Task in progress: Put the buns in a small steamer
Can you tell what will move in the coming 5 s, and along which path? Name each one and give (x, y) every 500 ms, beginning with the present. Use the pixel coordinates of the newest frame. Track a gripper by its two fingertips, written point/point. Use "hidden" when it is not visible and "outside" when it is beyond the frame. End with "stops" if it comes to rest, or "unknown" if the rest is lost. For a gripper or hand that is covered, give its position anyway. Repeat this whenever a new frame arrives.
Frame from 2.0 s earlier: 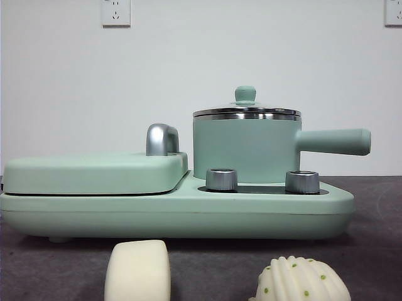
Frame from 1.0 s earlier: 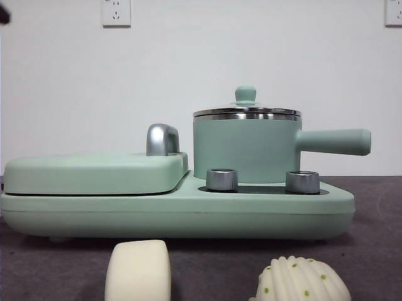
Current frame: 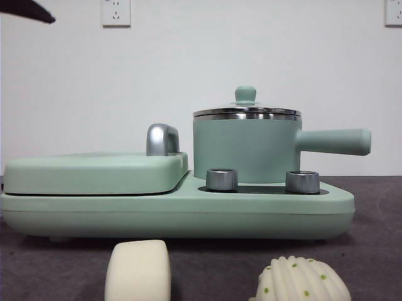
glass lid with green knob: (247, 107) (247, 107) (247, 107) (247, 107) (247, 107) (247, 107) (247, 107) (246, 104) (233, 72) (165, 69) (126, 71)
left gripper: (55, 21)/(79, 0) (53, 24)/(79, 0) (86, 20)/(114, 0) (167, 34)/(201, 0) (213, 85)/(250, 61) (232, 99)/(266, 86) (235, 102)/(259, 98) (236, 99)/(256, 97) (222, 63)/(241, 61) (158, 60)/(175, 58) (120, 62)/(136, 61)
right gripper: outside outside outside outside outside outside outside outside outside (352, 0)/(388, 4) (292, 0)/(344, 55)

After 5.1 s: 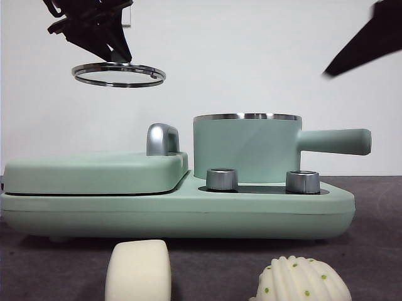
plain white rectangular bun: (138, 276) (138, 276) (138, 276) (141, 276) (146, 250) (176, 158) (216, 68) (227, 111) hidden hidden hidden
right gripper: (267, 0)/(325, 75) (143, 122)/(239, 166) (85, 223)/(195, 231) (99, 272)/(175, 265) (122, 240)/(171, 232) (160, 144)/(195, 140) (206, 60)/(229, 60) (218, 113)/(238, 112) (217, 129)/(242, 129) (209, 129)/(251, 131) (211, 116)/(254, 120)

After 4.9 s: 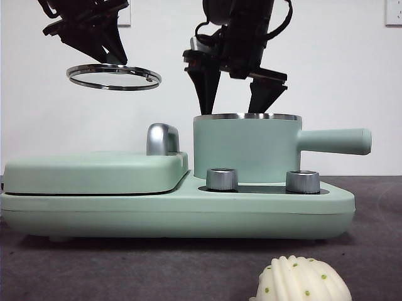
pleated bun with green specks: (301, 287) (301, 287) (301, 287) (301, 287) (301, 287) (302, 287) (294, 245) (272, 127) (262, 65) hidden hidden
right gripper: (209, 127)/(252, 130) (220, 74)/(264, 82) outside outside (281, 180)/(354, 183) (282, 299)/(348, 282) (274, 257)/(323, 248) (248, 132)/(296, 119) (247, 69)/(280, 64) (250, 105)/(277, 102) (250, 132)/(280, 131)

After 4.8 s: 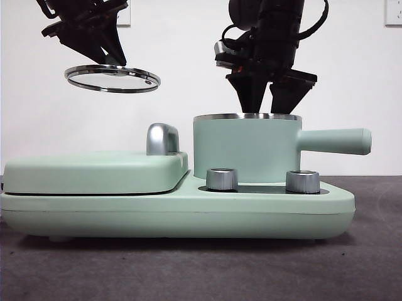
glass lid with green knob: (112, 76) (112, 76) (113, 76) (124, 75) (183, 65) (227, 77) (247, 95) (248, 105) stops
left gripper: (107, 66)/(124, 66) (107, 66)/(124, 66) (108, 66)/(125, 66) (117, 65)/(135, 64) (173, 53)/(192, 51) (214, 67)/(236, 65) (235, 88)/(257, 85) (238, 100)/(258, 97) (237, 102)/(258, 100) (207, 48)/(259, 17) outside
right gripper: (252, 130)/(278, 128) (246, 132)/(284, 133) (245, 58)/(282, 67) outside (361, 9)/(401, 43) (361, 3)/(395, 15) (361, 0)/(392, 5) stops

